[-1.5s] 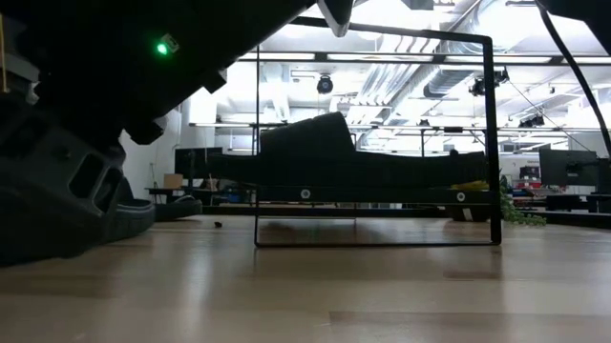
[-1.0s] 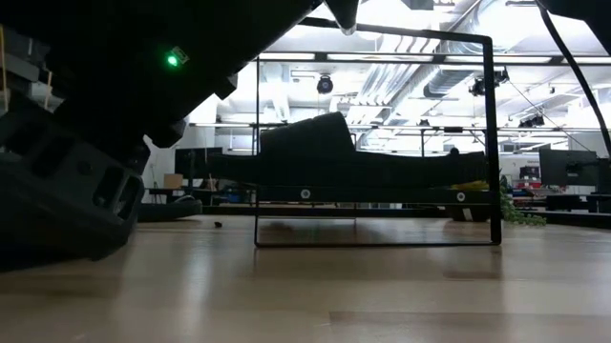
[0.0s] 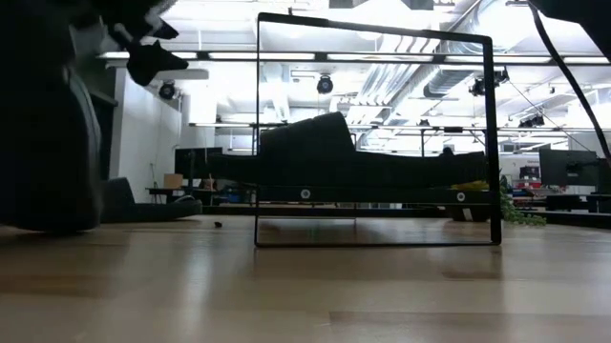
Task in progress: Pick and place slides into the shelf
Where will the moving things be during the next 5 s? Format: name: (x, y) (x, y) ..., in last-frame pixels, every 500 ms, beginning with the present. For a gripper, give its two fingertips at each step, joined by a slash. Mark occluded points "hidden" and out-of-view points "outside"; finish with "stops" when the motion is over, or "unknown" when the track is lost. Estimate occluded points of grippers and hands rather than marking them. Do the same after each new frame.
black slide sandal: (33, 138) (31, 108) (29, 79) hidden hidden hidden hidden hidden hidden hidden hidden
robot's left gripper: (186, 64)/(178, 38) (186, 64)/(177, 39) (186, 65)/(176, 40) (187, 66)/(178, 44) (188, 39)/(171, 19) outside outside outside outside outside outside
robot's right gripper: (18, 63)/(18, 63) (42, 39)/(42, 39) outside outside outside outside outside outside outside outside outside

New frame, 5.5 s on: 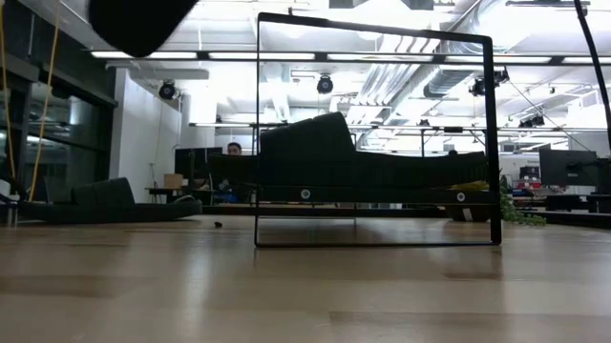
black slide sandal: (155, 4) (187, 13) (228, 37) (265, 51) (280, 82) (295, 115) (310, 146) (312, 156) (316, 157) (326, 145) (322, 153)
robot's left gripper: outside outside (234, 11)/(234, 11) (270, 35)/(270, 36) (280, 70)/(280, 70) (303, 97)/(303, 97) (315, 130)/(315, 130) (315, 139)/(315, 140) (319, 148)/(319, 148) (329, 133)/(329, 133) (323, 141)/(323, 142)

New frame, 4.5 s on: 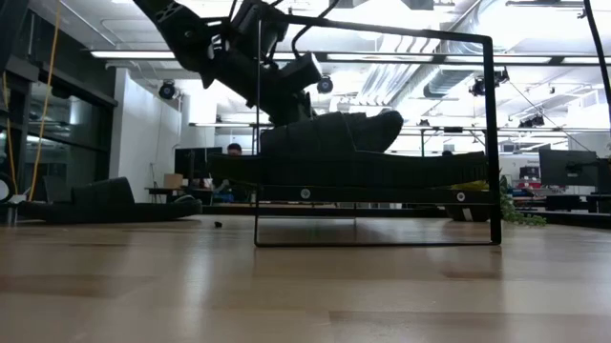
black slide sandal: (327, 145) (322, 153) (318, 160) (315, 167) (310, 170) (310, 170) hidden hidden hidden hidden hidden
robot's left gripper: (328, 134)/(328, 134) (323, 141)/(323, 141) (322, 145)/(321, 150) (314, 137)/(313, 158) (299, 160)/(297, 176) (303, 150)/(304, 166) (278, 111)/(277, 120) (218, 143)/(209, 151) (164, 156)/(147, 159) (137, 172)/(122, 170) (118, 184)/(104, 176)

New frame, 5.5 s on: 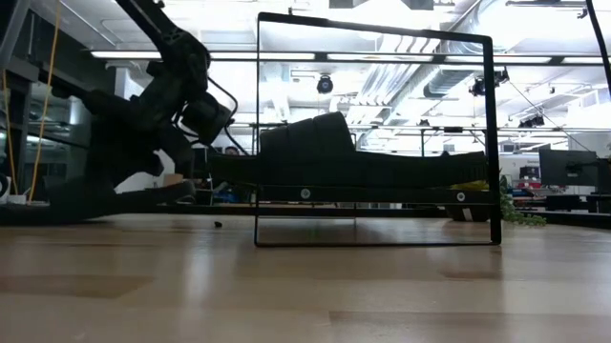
black slide sandal: (92, 201) (91, 200) (91, 199) (141, 164) (198, 110) (236, 60) (260, 54) (262, 46) (273, 19) (272, 14) (270, 4)
robot's left gripper: (95, 190)/(82, 178) (83, 183)/(81, 181) (81, 181)/(80, 181) (123, 158)/(123, 158) (209, 95)/(209, 95) (243, 24)/(243, 24) (259, 32)/(259, 31) (261, 21)/(261, 20) outside outside outside
robot's right gripper: outside outside outside outside outside outside outside outside outside outside outside/(307, 5)

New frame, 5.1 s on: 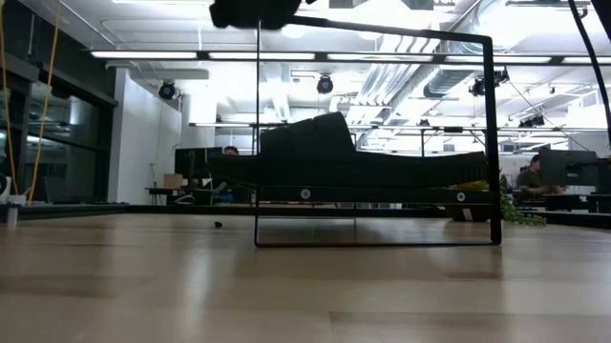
black slide sandal: (269, 2) hidden hidden hidden hidden (286, 0) (308, 1) (310, 45) (332, 100) (310, 129) (310, 152)
robot's right gripper: outside/(307, 5) outside outside outside outside outside outside (317, 47)/(317, 49) (354, 106)/(354, 108) (333, 145)/(333, 146) (334, 169)/(334, 170)

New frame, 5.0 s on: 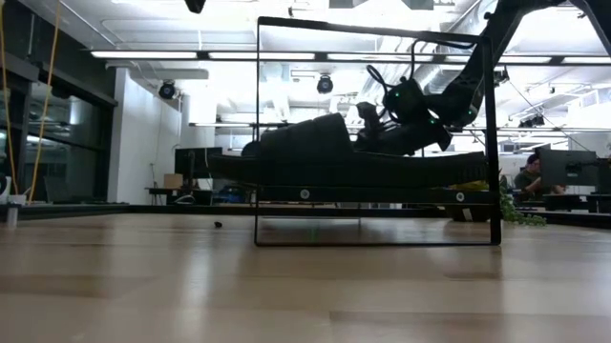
black slide sandal: (310, 152) (313, 156) (320, 164) hidden hidden hidden hidden hidden hidden hidden hidden
robot's left gripper: outside outside outside outside outside outside (229, 0)/outside (222, 2)/outside outside (204, 19)/(194, 3) outside
robot's right gripper: (334, 169)/(334, 170) (336, 166)/(336, 168) (352, 166)/(353, 167) (360, 176)/(361, 177) (365, 182)/(373, 191) (371, 175)/(392, 191) (370, 133)/(389, 148) (356, 96)/(371, 117) (320, 31)/(325, 60) outside/(318, 8) outside

